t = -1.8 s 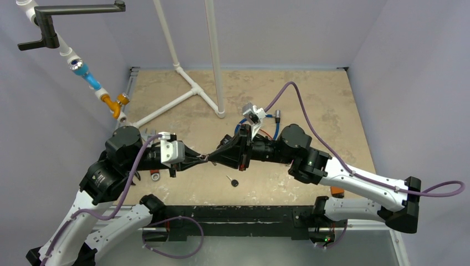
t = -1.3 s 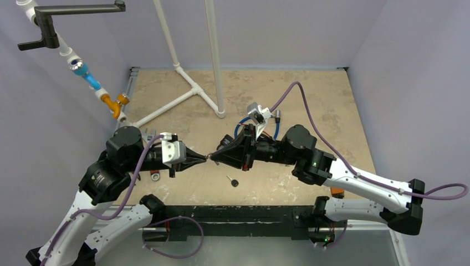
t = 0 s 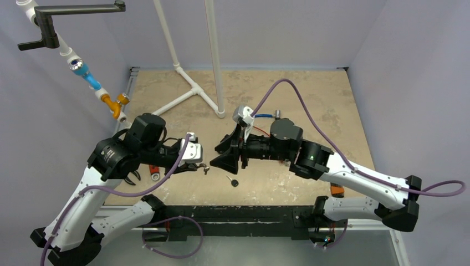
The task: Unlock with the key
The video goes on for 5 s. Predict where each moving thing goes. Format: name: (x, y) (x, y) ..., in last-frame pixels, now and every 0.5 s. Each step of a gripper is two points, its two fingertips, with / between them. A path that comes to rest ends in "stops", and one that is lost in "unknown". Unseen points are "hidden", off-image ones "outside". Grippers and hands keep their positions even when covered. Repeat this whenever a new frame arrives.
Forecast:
small keys on a ring: (205, 168) (201, 169) (203, 169) (204, 170) (207, 167) (216, 164) (243, 158) (272, 152) (275, 150) (272, 148) (271, 147)
robot's left gripper: (197, 170)/(197, 170) (195, 172)/(195, 172) (196, 171)/(196, 171) (195, 169)/(195, 169) (194, 168)/(194, 168) (194, 146)/(198, 174) (212, 129)/(218, 151) (246, 108)/(255, 123) (259, 112)/(268, 127) (268, 118)/(276, 130) (269, 127)/(279, 138)
robot's right gripper: (212, 162)/(216, 150) (205, 167)/(207, 156) (201, 168)/(202, 165) (203, 166)/(203, 166) (204, 167)/(204, 167) (209, 168)/(209, 168) (246, 150)/(246, 150) (272, 149)/(272, 149) (276, 145)/(276, 145) (273, 144)/(273, 144) (271, 144)/(271, 144)

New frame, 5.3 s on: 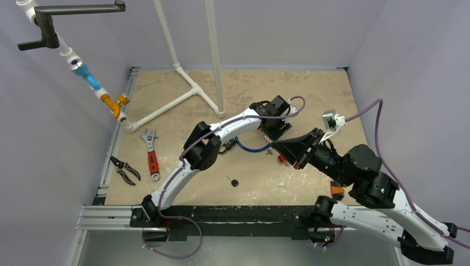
small keys on a ring: (270, 146) (271, 146) (272, 146) (274, 146) (277, 144) (280, 143) (277, 139) (262, 147) (248, 151) (252, 149) (258, 149)
blue cable lock: (257, 132) (258, 131) (263, 124) (269, 118) (263, 110) (240, 127) (211, 152) (207, 172) (199, 195) (204, 179) (204, 178)
red cable padlock: (266, 140) (266, 140) (267, 139) (269, 137) (243, 153) (235, 158) stops
robot's left gripper: (269, 132)/(277, 139) (269, 137)/(278, 146) (274, 145)/(274, 145) (276, 129)/(276, 129) (269, 114)/(269, 114) (243, 129)/(243, 129) (201, 172)/(201, 172) (191, 191)/(191, 191) (198, 189)/(198, 189) (216, 176)/(213, 181) (218, 178)/(210, 186)
robot's right gripper: (271, 142)/(271, 142) (272, 142)/(272, 142) (272, 142)/(272, 142) (275, 141)/(275, 141) (280, 140)/(280, 140) (283, 138)/(283, 138) (278, 135)/(278, 135) (263, 144)/(263, 144) (248, 150)/(248, 150) (252, 147)/(252, 147) (261, 146)/(261, 146)

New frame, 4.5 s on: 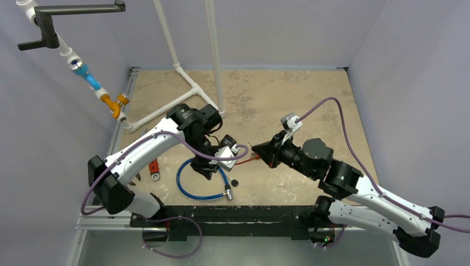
small keys on a ring: (252, 149) (259, 149) (266, 148) (269, 146) (269, 146) (270, 144) (264, 131) (251, 144) (242, 154) (237, 152) (234, 149)
blue cable lock: (204, 178) (204, 178) (204, 178) (203, 179) (201, 179) (201, 184) (199, 169) (194, 173) (195, 160) (199, 149) (200, 148)
robot's left gripper: (215, 176)/(211, 181) (219, 178)/(211, 186) (228, 179)/(220, 185) (226, 181)/(224, 183) (227, 181)/(222, 184) (224, 181)/(223, 181) (210, 147)/(210, 147) (193, 160)/(193, 161) (191, 140)/(191, 141) (195, 129)/(195, 130) (197, 128)/(197, 129)
robot's right gripper: (253, 147)/(253, 147) (261, 146)/(261, 146) (267, 145)/(267, 145) (271, 142)/(271, 142) (271, 142)/(271, 142) (271, 141)/(271, 141) (266, 128)/(266, 128) (254, 139)/(254, 139) (240, 152)/(240, 152) (239, 147)/(239, 147) (236, 143)/(236, 143)

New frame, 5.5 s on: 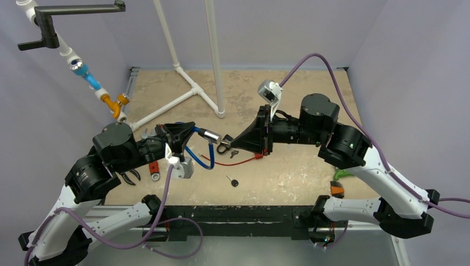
blue cable lock: (200, 147) (199, 147) (198, 146) (197, 147) (197, 147) (197, 147) (196, 147) (195, 146) (194, 146) (192, 145) (189, 143)

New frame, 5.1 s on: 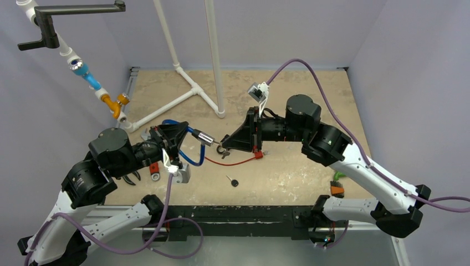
blue cable lock: (189, 143) (188, 142) (187, 141) (188, 140) (187, 142) (188, 145) (191, 147) (193, 149) (194, 151) (199, 161) (199, 163)
robot's left gripper: (190, 127)/(190, 128) (188, 124)/(188, 125) (188, 124)/(188, 124) (191, 124)/(191, 125) (190, 126)/(190, 127) (194, 131)/(194, 132) (196, 132)/(196, 133) (196, 133)/(196, 133) (195, 134)/(195, 134) (202, 139)/(201, 164) (212, 151)/(210, 172)
robot's right gripper: (224, 144)/(224, 144) (221, 143)/(221, 143) (217, 143)/(217, 143) (219, 142)/(219, 142) (214, 143)/(214, 143) (213, 146)/(220, 138) (211, 154)/(216, 142) (210, 146)/(217, 135) (211, 147)/(213, 144) (216, 154)/(217, 151) (214, 156)/(216, 152)

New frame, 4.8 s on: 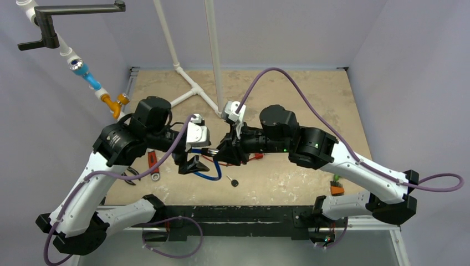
small keys on a ring: hidden hidden hidden hidden (218, 143) (214, 137) (210, 126) (207, 127) (210, 134) (215, 143) (217, 144)
blue cable lock: (201, 163) (196, 164) (191, 165) (189, 156) (188, 146) (186, 143) (182, 136) (180, 139) (183, 142) (187, 146) (187, 148)
robot's left gripper: (210, 147)/(209, 169) (213, 158)/(212, 171) (212, 155)/(212, 166) (208, 148)/(210, 159) (204, 136)/(206, 147) (201, 131)/(204, 142) (197, 122)/(203, 132) (196, 126)/(201, 135) (199, 133)/(203, 143) (204, 135)/(206, 146) (203, 138)/(206, 149)
robot's right gripper: (215, 155)/(217, 152) (211, 156)/(212, 152) (208, 159)/(209, 155) (217, 159)/(222, 142) (224, 153)/(227, 145) (223, 127)/(223, 127) (215, 120)/(215, 120) (211, 122)/(211, 122) (211, 132)/(211, 132) (236, 131)/(243, 122) (222, 143)/(226, 131)

